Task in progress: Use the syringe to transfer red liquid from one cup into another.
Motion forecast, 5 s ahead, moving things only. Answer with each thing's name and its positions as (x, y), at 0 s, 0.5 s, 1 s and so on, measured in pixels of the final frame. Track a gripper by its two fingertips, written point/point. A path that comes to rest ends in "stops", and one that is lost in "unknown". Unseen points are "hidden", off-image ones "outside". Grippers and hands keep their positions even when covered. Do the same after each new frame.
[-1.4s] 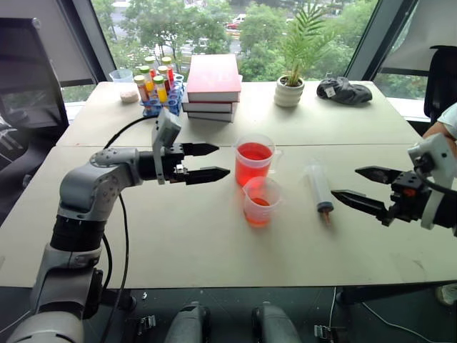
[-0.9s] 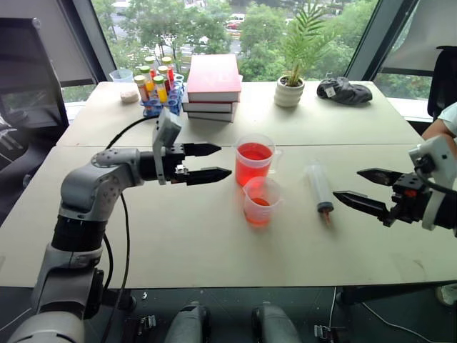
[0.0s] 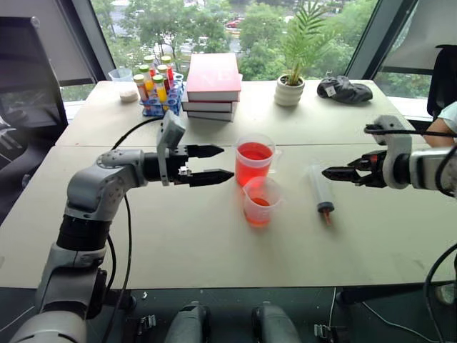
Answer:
clear plastic syringe: (321, 190) (322, 180) (325, 167) (312, 136) (273, 128) (258, 130) (257, 134) (257, 132) (257, 127) (257, 122) (252, 123)
left gripper: (224, 150)/(234, 174) (222, 149)/(233, 173) (217, 147)/(229, 170) (219, 130)/(232, 153) (233, 104)/(245, 128) (250, 86)/(266, 108) (261, 91)/(269, 101) (265, 89)/(268, 94) (264, 81)/(268, 85) (264, 72)/(268, 76) (247, 37)/(266, 56)
right gripper: (326, 170)/(322, 173) (317, 165)/(313, 169) (315, 156)/(310, 160) (306, 128)/(297, 131) (280, 120)/(261, 125) (269, 121)/(247, 125) (268, 125)/(245, 128) (268, 123)/(245, 127) (267, 121)/(245, 124) (267, 118)/(244, 121) (262, 120)/(240, 125)

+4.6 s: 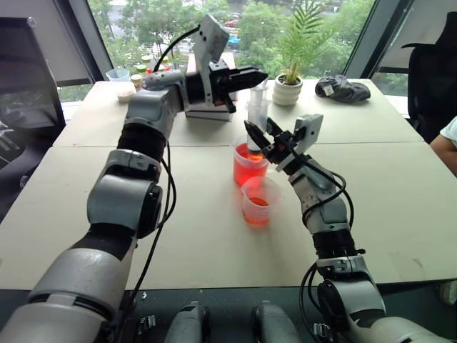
clear plastic syringe: (257, 122) (251, 123) (276, 87) (269, 137) (267, 145) (267, 147) (265, 150) (264, 155) (271, 146) (290, 144) (312, 177)
left gripper: (264, 71)/(268, 76) (243, 29)/(266, 51) (224, 62)/(243, 83) (237, 74)/(251, 97) (257, 87)/(265, 102) (276, 92)/(278, 97) (274, 99)/(277, 104) (273, 111)/(276, 116) (254, 106)/(262, 118) (223, 108)/(237, 125) (217, 132)/(232, 152)
right gripper: (267, 118)/(244, 121) (261, 121)/(239, 126) (288, 80)/(261, 84) (279, 132)/(253, 139) (277, 140)/(252, 147) (277, 142)/(252, 149) (274, 143)/(249, 151) (274, 144)/(249, 153) (281, 134)/(256, 142) (295, 134)/(273, 140) (303, 162)/(292, 168)

